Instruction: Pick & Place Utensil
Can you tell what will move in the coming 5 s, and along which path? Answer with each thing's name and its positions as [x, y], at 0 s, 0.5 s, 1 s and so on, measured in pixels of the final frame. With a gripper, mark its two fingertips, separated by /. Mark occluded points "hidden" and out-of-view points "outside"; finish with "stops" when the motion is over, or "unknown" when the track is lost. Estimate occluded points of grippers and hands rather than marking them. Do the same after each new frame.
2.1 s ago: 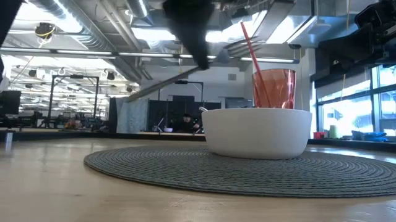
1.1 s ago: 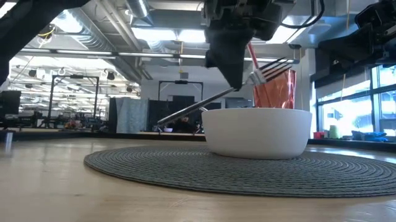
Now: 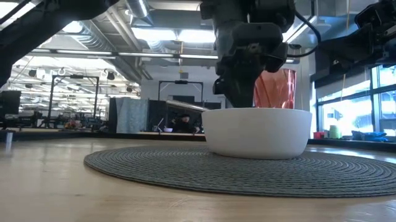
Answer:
robot's left gripper: [246, 120]/[247, 120] [245, 106]/[247, 103] outside [125, 14]/[125, 13] outside [97, 27]/[97, 27] [103, 33]/[103, 33] [98, 52]/[98, 52] stops
robot's right gripper: [323, 49]/[322, 49] [323, 49]/[322, 49] [325, 47]/[324, 48] [325, 43]/[324, 43] [326, 38]/[326, 38] [325, 38]/[325, 39] [325, 39]/[325, 39] [321, 41]/[321, 41] [321, 51]/[321, 51] [322, 39]/[320, 41] [322, 39]/[320, 41]

